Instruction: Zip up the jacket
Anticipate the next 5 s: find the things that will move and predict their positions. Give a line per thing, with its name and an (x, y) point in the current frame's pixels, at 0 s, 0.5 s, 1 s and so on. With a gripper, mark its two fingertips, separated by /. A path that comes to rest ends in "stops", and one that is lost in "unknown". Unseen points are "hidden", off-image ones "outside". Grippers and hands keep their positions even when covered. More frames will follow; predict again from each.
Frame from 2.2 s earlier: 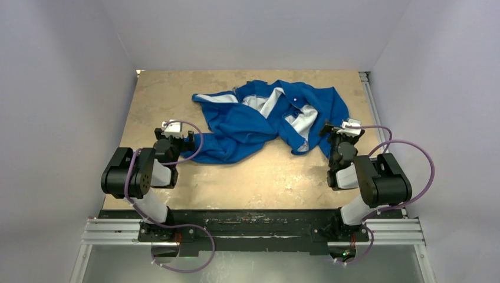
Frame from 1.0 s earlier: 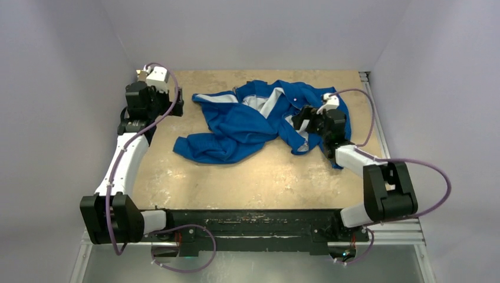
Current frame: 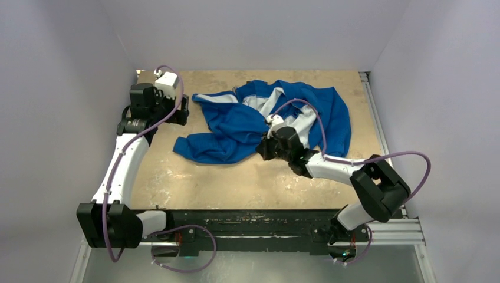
blue jacket with white lining: (270, 121) (270, 121) (268, 121) (268, 121) (269, 122) (270, 124) (274, 127) (274, 127) (274, 127) (273, 130) (273, 133)
robot's left gripper: (165, 106)/(188, 113) (185, 102)/(205, 118) (246, 125)/(252, 151) (276, 138)/(271, 160) (291, 136)/(294, 159) (275, 139)/(287, 162) (263, 133)/(276, 148) (259, 139)/(271, 156) (258, 138)/(259, 139) (259, 141)/(260, 142) (264, 145)/(264, 146)
robot's right gripper: (256, 148)/(257, 148) (270, 140)/(288, 142) (319, 121)/(334, 130) (325, 123)/(326, 123) (327, 112)/(327, 113) (307, 96)/(307, 97) (301, 95)/(302, 95) (301, 95)/(302, 96) (301, 97)/(301, 97) (307, 118)/(308, 119) (294, 123)/(310, 120)

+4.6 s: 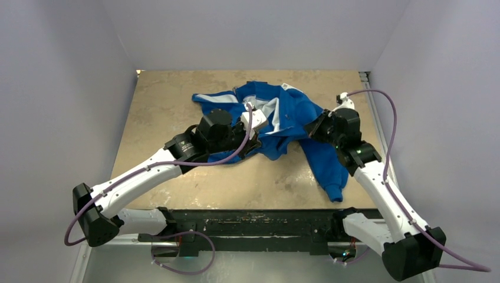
robot's left gripper: (261, 142)/(262, 143) (263, 147)/(264, 148) (259, 148)/(260, 149) (261, 146)/(261, 147) (259, 138)/(265, 146) (256, 143)/(261, 155) (257, 151)/(259, 155) (257, 148)/(257, 149) stops
robot's right gripper: (306, 126)/(307, 126) (287, 123)/(302, 112) (264, 156)/(265, 130) (253, 162)/(257, 142) (258, 158)/(258, 157) (258, 156)/(258, 155) (261, 152)/(261, 151) (259, 159)/(262, 147) (253, 157)/(254, 129) (252, 173)/(246, 152) (256, 167)/(250, 153)

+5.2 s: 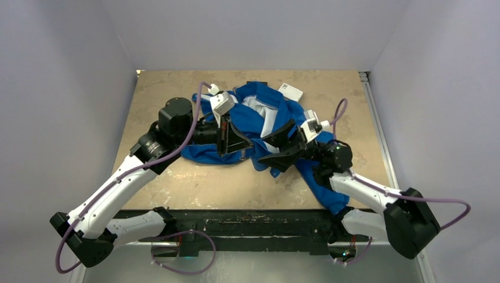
blue jacket with white lining: (268, 138) (268, 138) (268, 138) (268, 138) (268, 139) (270, 139) (271, 139) (253, 124) (248, 124) (252, 137) (247, 139)
robot's left gripper: (253, 142)/(253, 143) (253, 139)/(253, 140) (253, 141)/(254, 142) (245, 127)/(254, 141) (187, 111)/(206, 117) (194, 103)/(213, 105) (210, 104)/(211, 104) (185, 40)/(186, 40) (221, 77)/(221, 78) (209, 135)/(214, 156) (210, 151)/(216, 170)
robot's right gripper: (258, 158)/(255, 141) (247, 151)/(246, 141) (247, 151)/(247, 150) (246, 154)/(245, 153) (264, 143)/(265, 142) (276, 144)/(277, 143) (281, 138)/(282, 138) (292, 125)/(293, 124) (296, 121)/(297, 121) (290, 128)/(291, 128) (286, 132)/(287, 131)

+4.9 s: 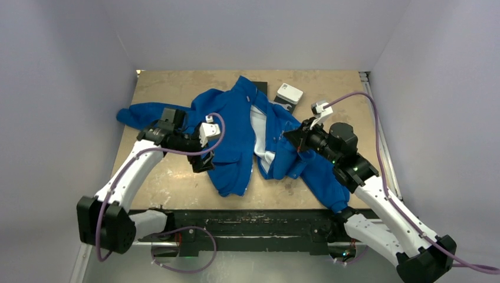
robot's left gripper: (209, 147)/(215, 168) (233, 162)/(233, 184) (240, 180)/(235, 200) (247, 179)/(239, 198) (251, 186)/(246, 196) (249, 181)/(249, 182) (249, 150)/(248, 151) (248, 151)/(248, 152) (250, 144)/(250, 145) (249, 147)/(249, 148) (248, 153)/(248, 154)
robot's right gripper: (285, 132)/(286, 131) (285, 134)/(286, 133) (285, 138)/(285, 138) (284, 140)/(285, 140) (283, 143)/(284, 143) (282, 144)/(283, 144) (272, 155)/(273, 154) (266, 162)/(266, 161) (266, 157)/(266, 156) (265, 167)/(265, 166) (265, 165)/(265, 163)

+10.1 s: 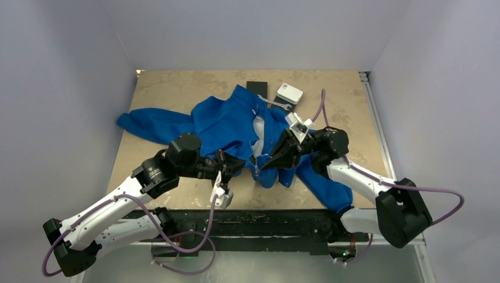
robot's left gripper: (247, 163)/(247, 164) (246, 168)/(246, 169) (245, 169)/(244, 171) (241, 175)/(240, 177) (252, 203)/(247, 209) (257, 212)/(251, 221) (247, 173)/(244, 180) (242, 178)/(236, 187) (247, 185)/(236, 196) (248, 189)/(238, 202) (247, 191)/(239, 204)
robot's right gripper: (260, 166)/(259, 165) (253, 160)/(252, 158) (250, 167)/(250, 166) (267, 140)/(268, 139) (272, 139)/(272, 139) stops

